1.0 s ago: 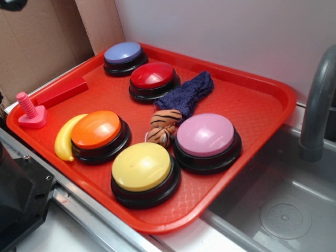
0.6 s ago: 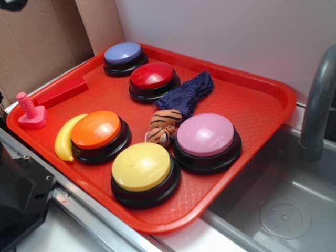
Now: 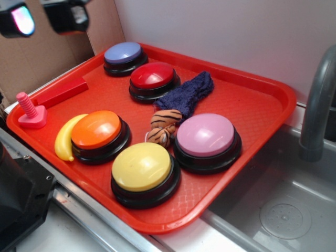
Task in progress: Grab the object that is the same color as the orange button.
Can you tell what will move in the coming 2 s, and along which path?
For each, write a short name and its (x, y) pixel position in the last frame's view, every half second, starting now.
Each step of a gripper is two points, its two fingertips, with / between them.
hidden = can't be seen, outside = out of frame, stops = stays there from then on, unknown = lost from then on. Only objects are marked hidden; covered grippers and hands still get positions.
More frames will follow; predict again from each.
robot's right gripper: (40, 43)/(84, 38) (91, 74)/(138, 63) (133, 113)/(176, 100) (150, 138)/(191, 127) (160, 134)/(191, 125)

